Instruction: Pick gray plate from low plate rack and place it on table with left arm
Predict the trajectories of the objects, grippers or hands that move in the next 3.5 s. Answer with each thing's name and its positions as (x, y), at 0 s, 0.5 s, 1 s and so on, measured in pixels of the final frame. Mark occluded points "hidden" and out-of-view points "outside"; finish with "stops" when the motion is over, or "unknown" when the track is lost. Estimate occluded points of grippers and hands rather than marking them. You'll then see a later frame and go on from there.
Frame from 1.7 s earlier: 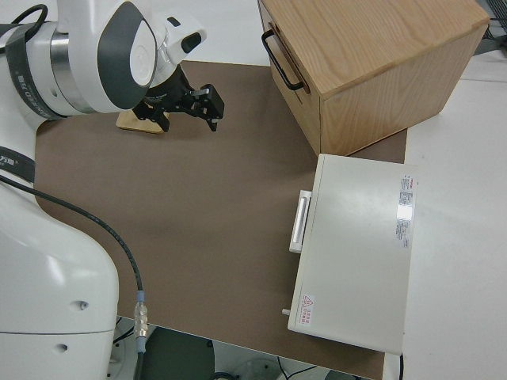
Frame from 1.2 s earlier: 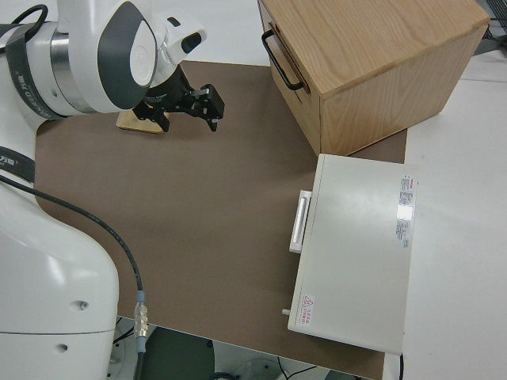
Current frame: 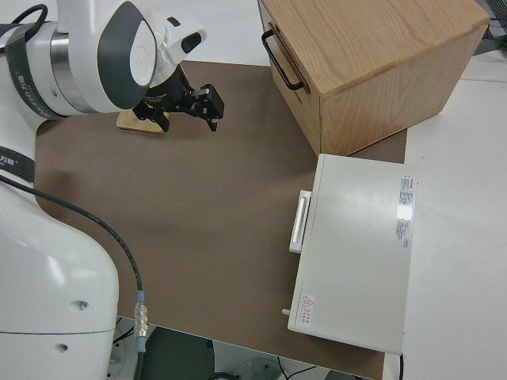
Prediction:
gray plate: hidden (30, 171) (43, 184) (45, 187) stops

